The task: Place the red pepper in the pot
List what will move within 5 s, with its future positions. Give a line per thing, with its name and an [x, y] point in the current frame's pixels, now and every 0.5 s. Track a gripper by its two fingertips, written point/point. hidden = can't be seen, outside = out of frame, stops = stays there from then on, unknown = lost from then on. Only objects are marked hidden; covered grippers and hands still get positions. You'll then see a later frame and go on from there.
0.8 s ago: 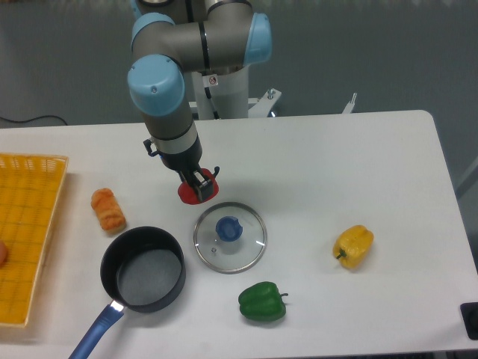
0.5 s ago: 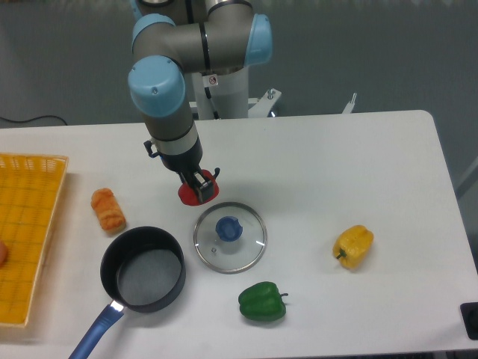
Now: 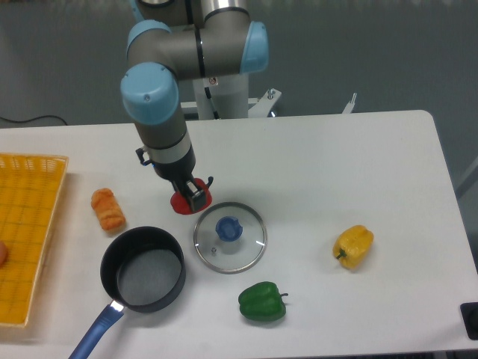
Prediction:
red pepper: [190, 198] [164, 224] [144, 241] [141, 254] [143, 262] [145, 266] [147, 271] [149, 282] [152, 289] stops
gripper: [195, 206]/[183, 192] [167, 232]/[155, 218] [143, 253]/[131, 239] [143, 264]/[131, 250] [147, 273]/[135, 258] [148, 276]/[136, 262] [149, 279]/[136, 262] [151, 281]/[132, 257] [144, 268]/[123, 241] [145, 245]/[121, 219] [169, 227]/[147, 196]

